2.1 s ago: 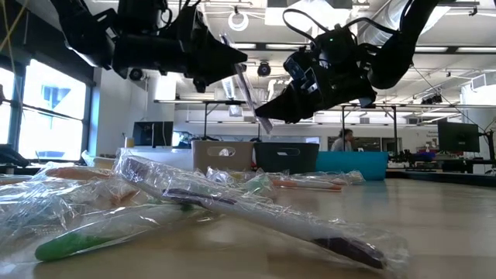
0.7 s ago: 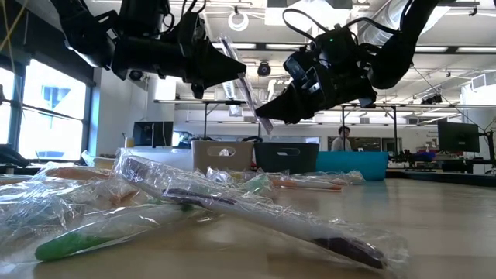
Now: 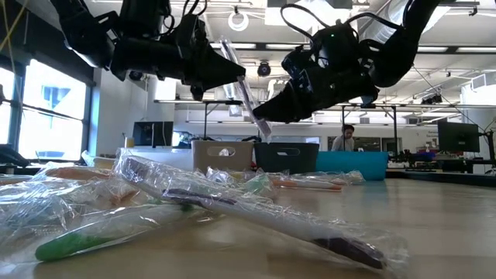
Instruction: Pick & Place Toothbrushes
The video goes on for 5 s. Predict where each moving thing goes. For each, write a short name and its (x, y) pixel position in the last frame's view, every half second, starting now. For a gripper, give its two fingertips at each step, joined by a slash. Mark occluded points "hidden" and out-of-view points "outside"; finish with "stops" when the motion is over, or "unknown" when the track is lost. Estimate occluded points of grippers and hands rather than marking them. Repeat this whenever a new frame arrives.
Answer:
wrapped purple toothbrush: (246, 88) (230, 75) (202, 87) (179, 102) (165, 120) (156, 136) (151, 149) hidden hidden hidden hidden
robot's left gripper: (246, 76)/(247, 73) (228, 63)/(229, 60) (201, 68)/(202, 67) (177, 90)/(180, 90) (164, 103)/(166, 104) (160, 129)/(162, 131) (162, 138)/(165, 140) (161, 138)/(169, 144) (176, 132)/(182, 137) (179, 123)/(186, 128) (190, 124)/(197, 126)
robot's right gripper: (254, 113)/(253, 116) (288, 107)/(285, 112) (287, 112)/(284, 116) stops

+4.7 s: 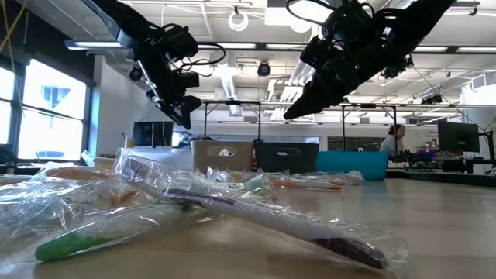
robot's left gripper: (181, 123)/(188, 127) (190, 123)/(197, 126) (205, 125)/(210, 124) (194, 112)/(196, 109) (191, 81)/(190, 73) (189, 79)/(188, 66) (190, 78)/(189, 64) (164, 102)/(169, 79) (96, 148)/(111, 131) (77, 148)/(93, 141) (87, 149)/(103, 146)
robot's right gripper: (288, 113)/(285, 117) (287, 112)/(284, 116) (288, 112)/(284, 116) (287, 111)/(284, 115) (280, 101)/(278, 106) stops

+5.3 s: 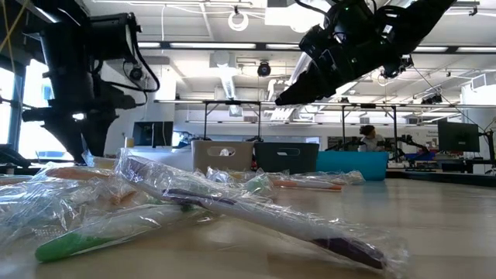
wrapped pale green toothbrush: (33, 179) (33, 179) (33, 179) (33, 179) (33, 180) (33, 181) (33, 180) (34, 179) (60, 153) (126, 102) (170, 98)
robot's left gripper: (81, 160)/(98, 159) (84, 173)/(102, 174) (84, 178)/(102, 180) (82, 179)/(100, 180) (85, 180)/(99, 180) (88, 180)/(96, 180) (87, 181)/(93, 181) (91, 179)/(96, 179) (117, 146)/(121, 146) (164, 90)/(167, 90) (204, 77)/(207, 76)

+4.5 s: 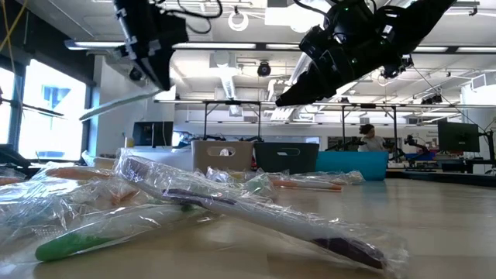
wrapped pale green toothbrush: (126, 102) (170, 98) (209, 98) (224, 117) (222, 142) (218, 149) hidden hidden hidden hidden hidden
robot's left gripper: (164, 90)/(167, 90) (204, 77)/(207, 76) (220, 87)/(224, 85) (229, 103)/(233, 101) (227, 126)/(231, 124) (218, 133)/(222, 132) (218, 133)/(223, 132) (216, 133)/(227, 130) (218, 133)/(229, 130) stops

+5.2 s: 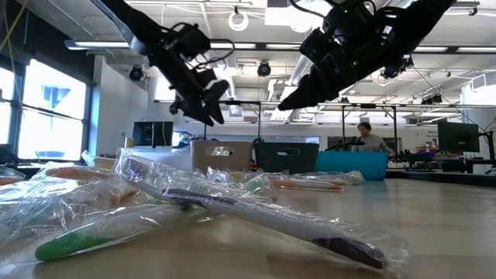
robot's left gripper: (213, 124)/(223, 122) (193, 104)/(201, 100) (179, 79)/(183, 71) (173, 68)/(172, 57) (173, 67)/(171, 56) (171, 71)/(170, 59) (172, 69)/(171, 57) (174, 67)/(174, 56) (173, 79)/(174, 64) (179, 95)/(183, 85) (172, 118)/(179, 111)

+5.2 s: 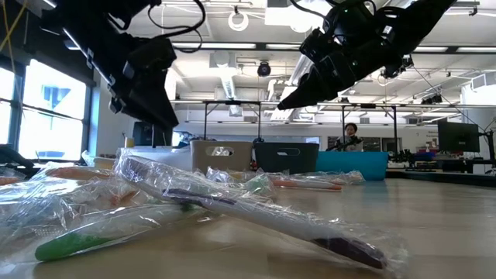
wrapped orange toothbrush: (115, 177) (115, 177) (113, 176) (111, 176) (109, 175) (109, 175) (110, 175) (110, 175) (107, 174) (104, 174) (102, 174)
robot's left gripper: (170, 129)/(177, 124) (168, 143)/(176, 143) (161, 163)/(169, 164) (161, 177)/(169, 181) (189, 152)/(196, 153) (176, 159)/(184, 160) (167, 183)/(175, 186) (168, 182)/(175, 185) (171, 182)/(176, 184) (178, 181)/(181, 182) (178, 182)/(180, 182)

